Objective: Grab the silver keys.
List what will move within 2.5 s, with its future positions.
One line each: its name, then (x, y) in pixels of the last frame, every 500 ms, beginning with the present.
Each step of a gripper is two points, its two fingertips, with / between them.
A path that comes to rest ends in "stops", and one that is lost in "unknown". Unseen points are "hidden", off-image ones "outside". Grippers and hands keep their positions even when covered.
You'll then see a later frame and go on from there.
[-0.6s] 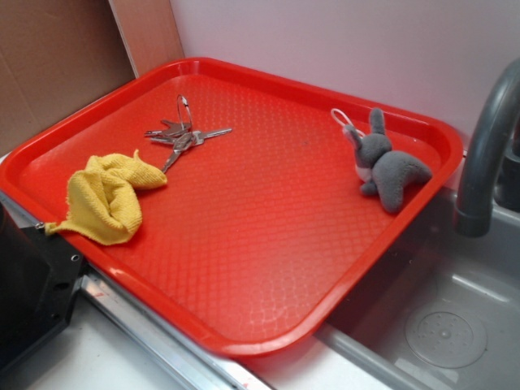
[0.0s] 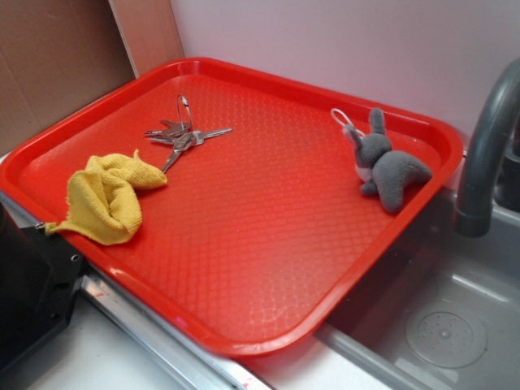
robot's right gripper: outside outside outside/(134, 0) (166, 97)/(223, 102) (188, 128)/(235, 134) (194, 135)/(213, 138)

